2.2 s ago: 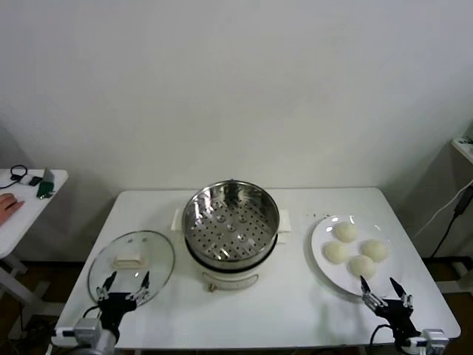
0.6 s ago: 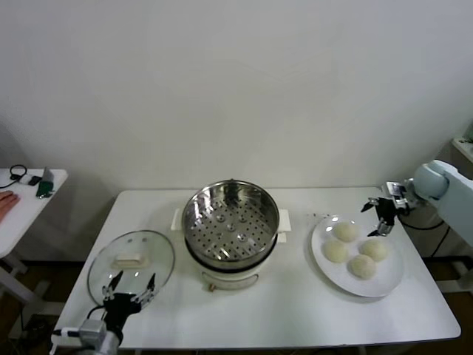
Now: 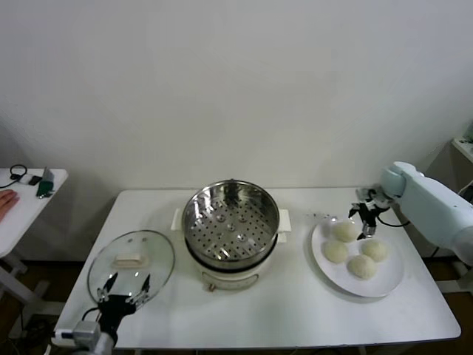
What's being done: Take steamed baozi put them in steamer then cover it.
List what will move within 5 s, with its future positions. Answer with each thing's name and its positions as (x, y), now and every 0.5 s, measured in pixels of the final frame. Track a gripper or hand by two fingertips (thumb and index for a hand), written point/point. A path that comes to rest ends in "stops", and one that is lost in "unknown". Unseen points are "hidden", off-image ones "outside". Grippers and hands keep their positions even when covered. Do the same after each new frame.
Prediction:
white baozi: (345, 231) (344, 231) (340, 227) (308, 213) (269, 196) (248, 193) (238, 200) (233, 204) stops
robot's right gripper: (348, 218)/(355, 241) (344, 222)/(350, 241) (342, 218)/(348, 236) (315, 169)/(327, 188) (251, 175)/(272, 188) (232, 194)/(253, 203) (222, 198)/(244, 209) (231, 184)/(254, 200) (306, 185)/(319, 210) (338, 226)/(345, 252) (337, 236)/(343, 261)

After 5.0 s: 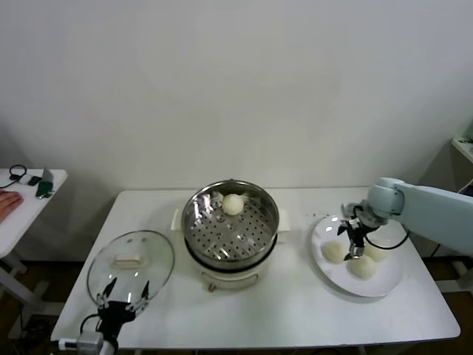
white baozi: (336, 251) (335, 251) (326, 247) (287, 229) (248, 212) (220, 208) (211, 225) stops
human hand: (23, 200)/(21, 196) (18, 199)/(15, 196) (14, 198)/(10, 196) (14, 198)/(10, 196) (14, 198)/(10, 196) (14, 197)/(10, 196) (14, 197)/(10, 196) (18, 197)/(13, 195) (19, 199)/(14, 196) stops
robot's right gripper: (337, 236)/(343, 261) (330, 240)/(335, 260) (327, 237)/(331, 253) (308, 185)/(313, 202) (239, 175)/(244, 193) (213, 207)/(219, 225) (206, 214)/(212, 234) (225, 199)/(236, 224) (318, 198)/(331, 224) (359, 239)/(370, 267) (362, 253)/(372, 280)

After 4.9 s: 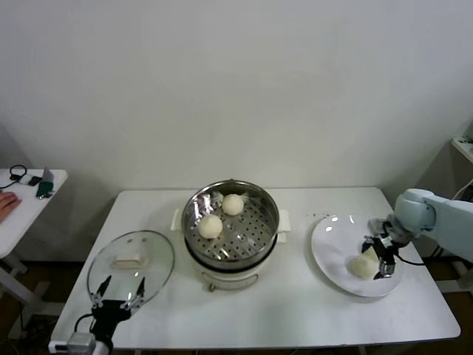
white baozi: (362, 266) (362, 266) (361, 258) (320, 225) (265, 203) (238, 233) (233, 248) stops
robot's left gripper: (109, 276)/(142, 278) (110, 276)/(143, 278) (109, 276)/(142, 278) (105, 276)/(139, 277) (99, 275)/(133, 276) (95, 276)/(129, 276) (95, 276)/(129, 276) (99, 276)/(133, 277) (102, 275)/(136, 277) (102, 277)/(135, 279) (100, 280)/(133, 282)
robot's right gripper: (362, 253)/(373, 280) (358, 254)/(366, 279) (356, 253)/(363, 272) (317, 190)/(330, 209) (250, 199)/(272, 209) (224, 235)/(247, 239) (218, 247)/(246, 252) (253, 213)/(281, 225) (319, 181)/(335, 206) (380, 211)/(392, 237) (380, 232)/(391, 256)

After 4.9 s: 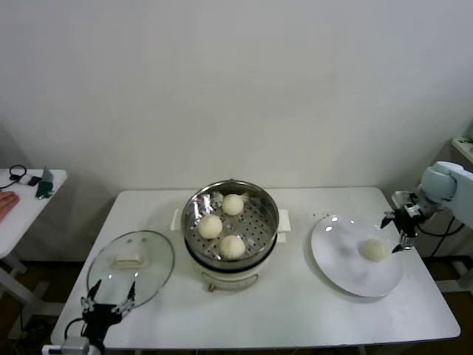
white baozi: (374, 250) (374, 250) (373, 248) (345, 203) (290, 182) (251, 208) (252, 221) stops
robot's left gripper: (99, 280)/(132, 282) (101, 281)/(134, 282) (100, 281)/(133, 282) (101, 278)/(134, 280) (101, 276)/(134, 278) (96, 276)/(129, 277) (95, 277)/(128, 277) (94, 275)/(128, 276) (99, 272)/(133, 274) (99, 264)/(133, 264) (102, 254)/(137, 256)
robot's right gripper: (382, 229)/(392, 254) (375, 236)/(384, 261) (371, 238)/(377, 256) (356, 202)/(362, 220) (283, 168)/(291, 189) (248, 199)/(257, 219) (249, 212)/(258, 231) (248, 197)/(259, 222) (255, 137)/(250, 165) (332, 118)/(308, 134) (394, 184)/(366, 187)

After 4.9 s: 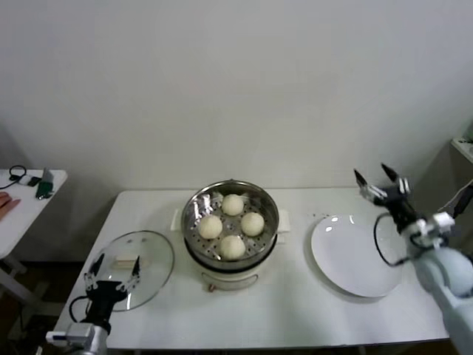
glass lid with white handle: (131, 270) (131, 270) (131, 270) (131, 270) (131, 270) (131, 270) (122, 261) (114, 251) (106, 242) (124, 213) (170, 210)
robot's left gripper: (101, 256)/(135, 258) (102, 245)/(137, 250) (97, 243)/(127, 255) (105, 252)/(121, 267) (112, 252)/(124, 268) (115, 244)/(124, 259) (121, 248)/(125, 256) (121, 252)/(122, 253) (99, 227)/(100, 229) (97, 188)/(99, 190) (152, 184)/(153, 186)
robot's right gripper: (386, 161)/(357, 166) (406, 245)/(376, 243) (393, 263)/(364, 261) (380, 268)/(352, 267) (378, 274)/(350, 273) (379, 280)/(351, 278) (376, 281)/(347, 280) (376, 282)/(348, 280) (377, 283)/(348, 282) (375, 281)/(346, 280) (371, 280)/(342, 279)

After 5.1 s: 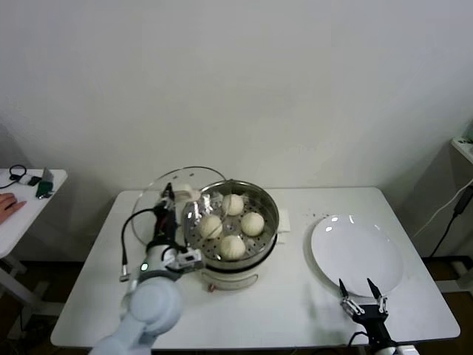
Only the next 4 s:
glass lid with white handle: (180, 210) (230, 213) (242, 220) (236, 220) (229, 220) stops
robot's left gripper: (162, 184)/(163, 186) (218, 186)/(219, 188) (234, 195)/(235, 197) (224, 194)/(225, 196) (223, 197)/(223, 199) (220, 192)/(223, 204) (213, 190)/(226, 212) (166, 198)/(197, 211) (126, 233)/(156, 236)
robot's right gripper: (371, 280)/(342, 279) (376, 279)/(347, 278) (379, 280)/(350, 278) (379, 282)/(350, 281) (380, 282)/(351, 280) (381, 280)/(352, 278) (376, 275)/(347, 274) (375, 269)/(346, 268) (378, 269)/(349, 269)

